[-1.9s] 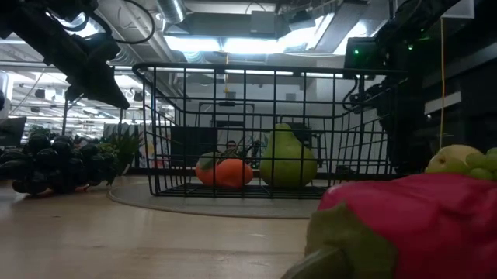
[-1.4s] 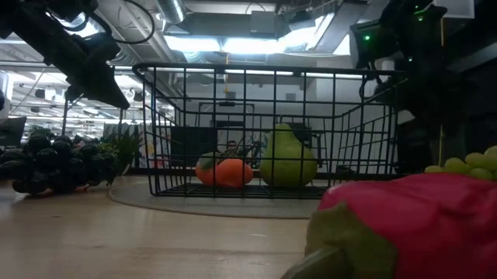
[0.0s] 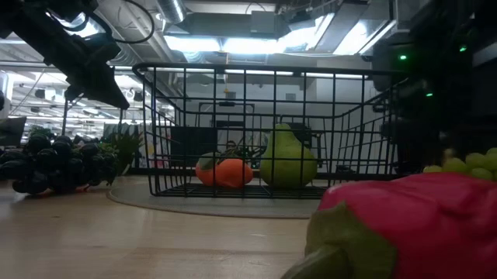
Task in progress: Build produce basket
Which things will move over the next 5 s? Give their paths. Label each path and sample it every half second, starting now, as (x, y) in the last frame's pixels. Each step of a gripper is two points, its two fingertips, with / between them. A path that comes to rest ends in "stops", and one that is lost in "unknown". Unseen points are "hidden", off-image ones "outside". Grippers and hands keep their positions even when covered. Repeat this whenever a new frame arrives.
yellow pear: (450, 168) (427, 169) (424, 170) (424, 170) (422, 170) (423, 170) (425, 170) (425, 170) (423, 170) (416, 170) (390, 149)
robot's right gripper: (424, 187)/(447, 186) (383, 164)/(399, 162) (410, 173)/(431, 171) (416, 173)/(437, 170) (416, 186)/(439, 183) (415, 190)/(438, 187) (421, 198)/(445, 193) (415, 195)/(435, 192) (424, 194)/(431, 193) (426, 196)/(426, 196) (416, 167)/(416, 167)

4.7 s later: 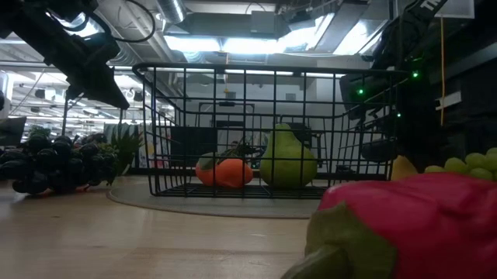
yellow pear: (412, 170) (376, 136) (335, 98) (278, 49) (254, 30) (276, 95) (298, 160) stops
green pear: (288, 158) (288, 158) (288, 158) (288, 158) (287, 158) (282, 158) (277, 157) stops
robot's left gripper: (128, 106)/(128, 106) (128, 106)/(128, 106) (128, 106)/(128, 106) (128, 106)/(128, 106) (128, 106)/(128, 106) (128, 106)/(128, 106) (126, 106)/(126, 106) (81, 129)/(81, 129) (63, 138)/(63, 138) (119, 141)/(119, 141) (109, 135)/(109, 135)
robot's right gripper: (424, 194)/(424, 194) (402, 138)/(402, 138) (345, 75)/(345, 75) (293, 27)/(293, 27) (272, 4)/(272, 4) outside outside/(262, 2) (261, 12)/(265, 16) (288, 46)/(291, 47) (305, 59)/(307, 59) (318, 64)/(320, 64)

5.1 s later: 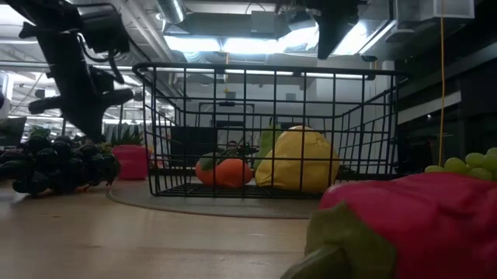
pink dragon fruit: (130, 162) (173, 163) (216, 163) (224, 164) hidden hidden (328, 167) (328, 167) (328, 167) (330, 168) (333, 168)
robot's left gripper: (100, 141)/(100, 141) (176, 134)/(176, 134) (155, 134)/(155, 134) (182, 143)/(182, 143) (259, 147)/(259, 147) (233, 112)/(233, 112) (175, 117)/(175, 117) (132, 98)/(132, 98) (115, 107)/(115, 107) stops
robot's right gripper: (318, 64)/(321, 64) (319, 66)/(322, 66) (342, 67)/(345, 65) (350, 71)/(354, 69) (351, 71)/(355, 69) (356, 63)/(360, 63) (365, 51)/(369, 52) (323, 59)/(326, 62) (289, 121)/(292, 123) (286, 157)/(289, 159) (331, 159)/(334, 160)

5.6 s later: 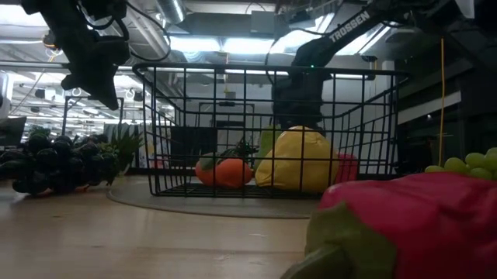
pink dragon fruit: (337, 168) (370, 168) (397, 168) (412, 168) (423, 168) (426, 168) (428, 168) (433, 168) (438, 168) (444, 168) (453, 168)
robot's right gripper: (295, 153)/(297, 156) (328, 181)/(332, 184) (376, 175)/(379, 178) (372, 136)/(376, 138) (359, 142)/(363, 145) (348, 151)/(358, 157) (369, 159)/(378, 165) (395, 168)/(404, 171) (398, 170)/(402, 169) (403, 183)/(407, 181) (416, 192)/(418, 190)

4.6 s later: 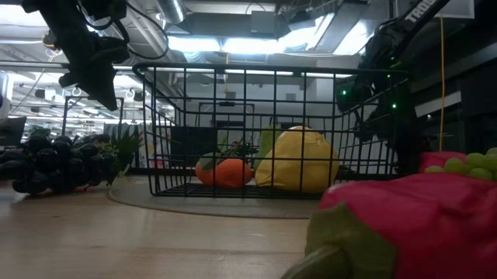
yellow pear: (298, 160) (298, 160) (298, 160) (298, 160) (298, 160) (298, 160) (298, 160) (298, 160) (298, 160) (325, 161) (343, 161)
pink dragon fruit: (445, 168) (455, 168) (464, 165) (401, 122) (349, 79) (298, 35) (257, 1) (256, 10) (248, 76) (244, 143) (244, 160)
robot's right gripper: (407, 186)/(410, 184) (417, 192)/(418, 191) (428, 187)/(428, 187) (364, 128)/(365, 128) (287, 3)/(287, 4) outside outside outside outside stops

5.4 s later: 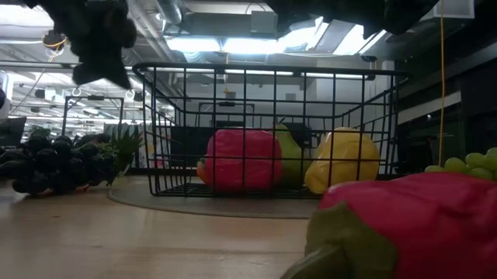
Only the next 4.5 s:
red cherries with leaf: hidden hidden hidden (87, 176) (87, 176) (87, 176) (96, 165) (139, 109) (179, 60) (199, 47)
robot's left gripper: (130, 86)/(130, 86) (139, 70)/(140, 70) (109, 93)/(112, 87) (70, 125)/(78, 122) (67, 140)/(76, 140) (68, 147)/(76, 150) (82, 151)/(83, 151) (145, 93)/(145, 93) (183, 42)/(183, 42) (202, 29)/(202, 29)
robot's right gripper: outside outside outside outside outside outside outside outside outside outside/(239, 1)

